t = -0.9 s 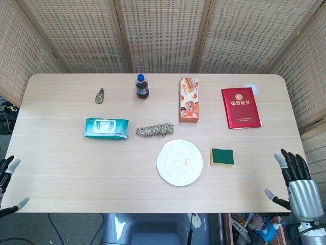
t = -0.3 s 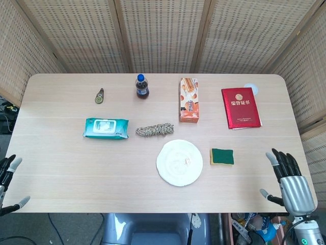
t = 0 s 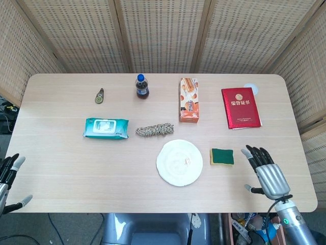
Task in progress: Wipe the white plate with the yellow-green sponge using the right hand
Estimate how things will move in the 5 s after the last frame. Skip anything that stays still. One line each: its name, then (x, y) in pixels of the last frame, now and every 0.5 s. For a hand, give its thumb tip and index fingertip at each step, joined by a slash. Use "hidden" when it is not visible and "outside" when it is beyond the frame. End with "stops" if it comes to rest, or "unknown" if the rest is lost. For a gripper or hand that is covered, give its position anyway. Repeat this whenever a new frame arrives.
yellow-green sponge: (222, 157) (222, 157) (222, 157) (222, 157) (216, 154) (193, 158) (179, 161) (178, 162) (178, 163) (179, 162) (180, 159)
left robot hand: (32, 195)/(24, 157) (35, 193)/(29, 155) (35, 192)/(29, 154) (36, 191)/(30, 153) (36, 191)/(30, 152) (37, 190)/(32, 151) stops
right robot hand: (245, 185)/(242, 150) (229, 174)/(220, 146) (225, 168)/(215, 144) (223, 166)/(215, 146) (217, 163)/(210, 144) (194, 167)/(187, 148) (181, 168)/(172, 151) (179, 170)/(171, 152) (179, 171)/(172, 153) (180, 170)/(174, 152) (181, 168)/(175, 150)

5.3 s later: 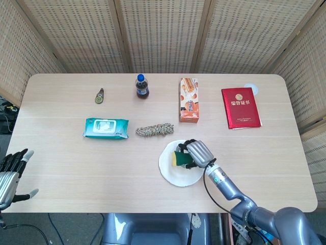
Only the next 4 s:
yellow-green sponge: (183, 158) (185, 163) (184, 163) (183, 164) (183, 161) (186, 162) (186, 159) (195, 150) (209, 139)
right robot hand: (184, 166)/(177, 149) (186, 171)/(180, 154) (185, 170)/(179, 153) (184, 171)/(177, 154) (185, 169)/(177, 152) (188, 169)/(178, 154) (188, 166)/(179, 152) (197, 157)/(188, 143) (210, 148)/(203, 132)

